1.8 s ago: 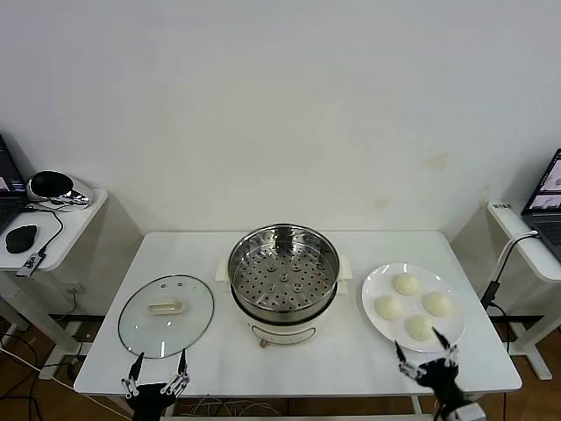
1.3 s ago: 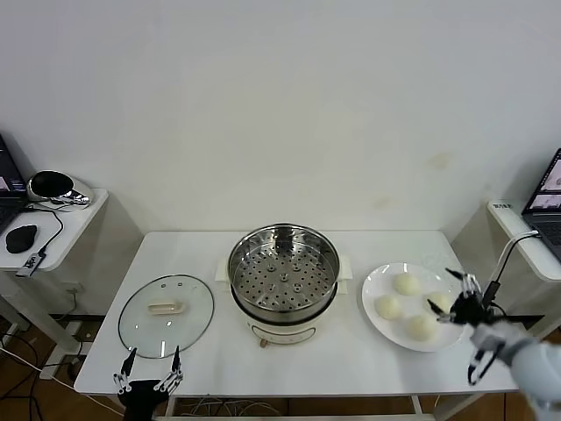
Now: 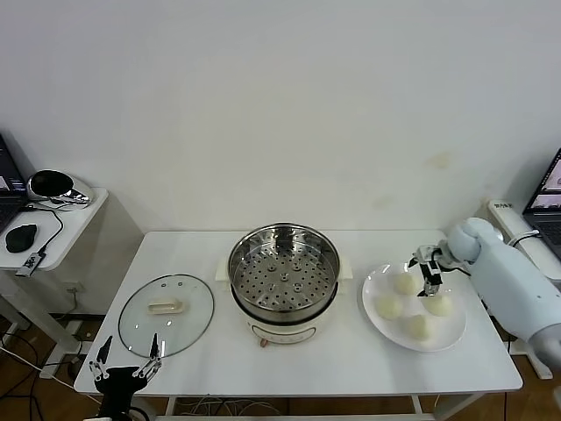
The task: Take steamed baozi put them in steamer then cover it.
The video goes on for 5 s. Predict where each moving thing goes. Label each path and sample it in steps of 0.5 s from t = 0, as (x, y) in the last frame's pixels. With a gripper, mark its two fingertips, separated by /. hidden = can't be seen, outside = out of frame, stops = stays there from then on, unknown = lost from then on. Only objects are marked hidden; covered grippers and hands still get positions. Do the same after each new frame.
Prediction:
white baozi: (406, 284) (406, 284) (406, 283) (410, 272) (359, 234) (311, 223) (285, 243) (282, 249) stops
robot's left gripper: (110, 335)/(154, 332) (112, 333)/(156, 331) (111, 333)/(155, 331) (110, 331)/(154, 329) (110, 325)/(154, 323) (103, 320)/(147, 317) (98, 321)/(143, 317) (99, 319)/(143, 315) (98, 318)/(143, 314) (96, 313)/(142, 310) (96, 309)/(141, 307)
robot's right gripper: (408, 271)/(416, 298) (405, 272)/(412, 296) (408, 276)/(412, 292) (405, 251)/(409, 269) (351, 205)/(358, 224) (288, 225)/(301, 242) (275, 242)/(294, 253) (271, 247)/(291, 255) (266, 242)/(295, 252) (306, 219)/(329, 245) (382, 247)/(396, 280)

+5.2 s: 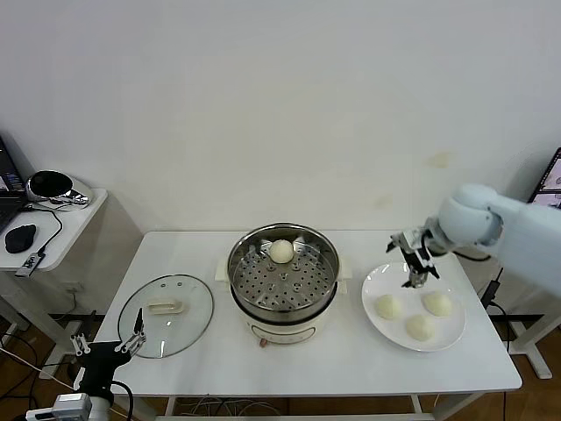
white baozi: (388, 307) (388, 307) (388, 307) (388, 306) (394, 283) (355, 242) (289, 247) (258, 267) (254, 271) stops
robot's left gripper: (93, 309)/(139, 307) (87, 312)/(134, 309) (85, 313)/(131, 310) (84, 314)/(131, 310) (86, 310)/(133, 307) (87, 305)/(133, 303) (79, 305)/(126, 302) (78, 306)/(125, 302) (80, 306)/(126, 303) (80, 304)/(127, 301) (83, 303)/(130, 301)
robot's right gripper: (393, 263)/(405, 296) (399, 286)/(410, 318) (386, 293)/(395, 323) (386, 298)/(392, 319) (394, 271)/(398, 291) (346, 227)/(350, 250) (279, 242)/(282, 265) (258, 262)/(259, 284) (257, 260)/(257, 281) (264, 244)/(265, 275) (337, 236)/(345, 269)

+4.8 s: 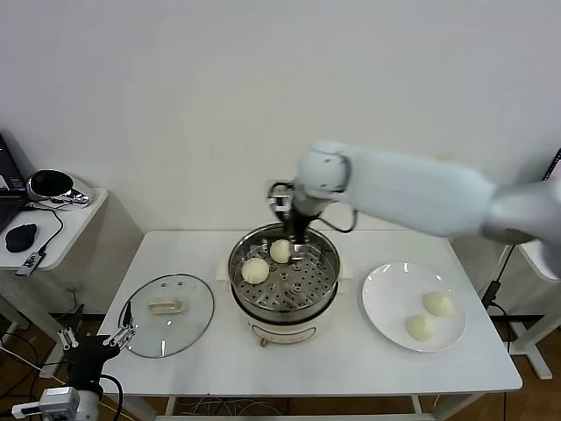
white baozi: (420, 327) (420, 327) (420, 327) (420, 327) (420, 327) (419, 325) (413, 277) (341, 252) (295, 263) (280, 288) (278, 296)
robot's left gripper: (80, 303)/(128, 300) (85, 305)/(132, 302) (83, 310)/(130, 307) (78, 313)/(126, 310) (79, 314)/(127, 311) (79, 313)/(126, 310) (82, 310)/(129, 307) (79, 308)/(126, 305) (69, 308)/(117, 303) stops
robot's right gripper: (299, 233)/(303, 265) (392, 254)/(402, 287) (428, 298)/(440, 331) (426, 312)/(437, 344) (420, 316)/(428, 342) (419, 317)/(424, 335) (407, 262)/(412, 280) (332, 226)/(342, 244) (280, 260)/(298, 274) (271, 291)/(292, 299) (265, 286)/(297, 295)

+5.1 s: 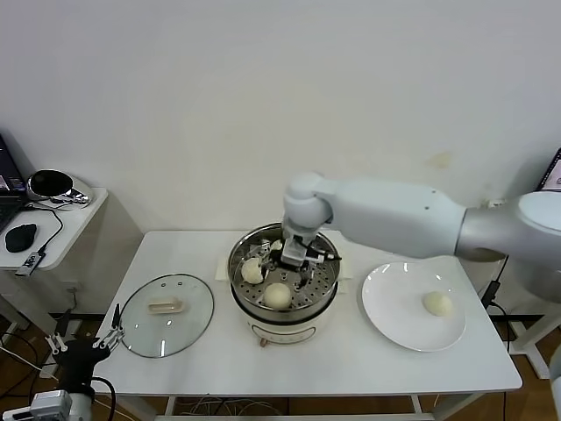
white baozi: (437, 303) (437, 303) (437, 303) (437, 303) (437, 303) (438, 299) (438, 288) (394, 257) (342, 239) (312, 256) (305, 269)
robot's left gripper: (67, 307)/(115, 302) (70, 302)/(118, 298) (76, 301)/(124, 298) (75, 305)/(123, 302) (72, 306)/(121, 303) (73, 307)/(121, 304) (74, 306)/(122, 303) (83, 303)/(129, 301) stops
robot's right gripper: (268, 276)/(301, 287) (329, 226)/(353, 252) (406, 252)/(418, 283) (436, 281)/(444, 311) (439, 287)/(444, 317) (439, 294)/(443, 317) (440, 285)/(443, 305) (406, 237)/(409, 259) (336, 234)/(338, 257) (312, 250)/(312, 272) (310, 262)/(310, 284)

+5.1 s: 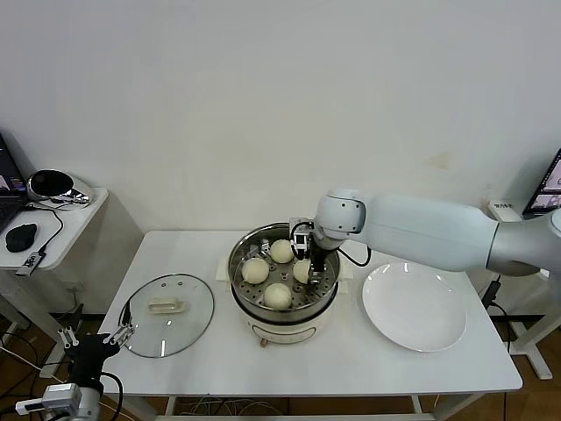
glass lid with cream handle: (166, 316) (166, 316) (166, 316) (166, 316) (166, 316) (166, 316) (166, 316) (166, 316) (164, 316) (166, 310) (177, 295)
robot's left gripper: (80, 303)/(126, 300) (78, 301)/(125, 298) (80, 306)/(127, 301) (78, 299)/(125, 303) (123, 295)/(145, 314) (152, 288)/(162, 309) (159, 279)/(166, 300) (157, 274)/(163, 295) (161, 281)/(164, 292) (159, 284)/(160, 286) (120, 270)/(122, 272)
robot's right gripper: (309, 261)/(310, 285) (310, 240)/(309, 272) (312, 201)/(296, 233) (378, 211)/(345, 230) (487, 282)/(445, 285) (517, 310)/(471, 309) (526, 325)/(480, 322) (520, 331)/(474, 328) (514, 334)/(470, 332) (508, 332)/(464, 331) (493, 328)/(451, 329)

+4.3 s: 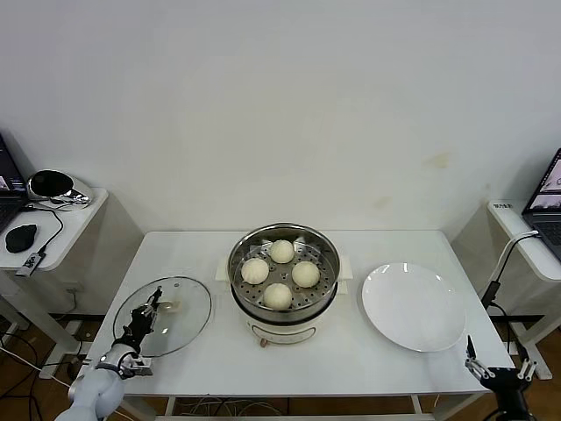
glass lid with cream handle: (162, 317) (173, 301) (183, 286) (204, 271) (255, 264) (278, 265) (283, 268) stops
robot's left gripper: (161, 287)/(162, 290) (141, 276)/(142, 278) (121, 250)/(123, 252) (195, 235)/(196, 237) (256, 225)/(257, 227) (280, 227)/(280, 230) (286, 232)/(286, 234) (283, 229)/(284, 236) (274, 238)/(284, 261) (205, 280)/(245, 301) (140, 341)/(184, 342)
robot's right gripper: (511, 334)/(467, 332) (498, 329)/(456, 330) (481, 326)/(440, 329) (469, 325)/(428, 328) (463, 329)/(423, 333) (460, 331)/(420, 335) (457, 334)/(417, 338) (455, 335)/(416, 339) (451, 335)/(412, 340) (441, 332)/(403, 338) (413, 337)/(378, 347)

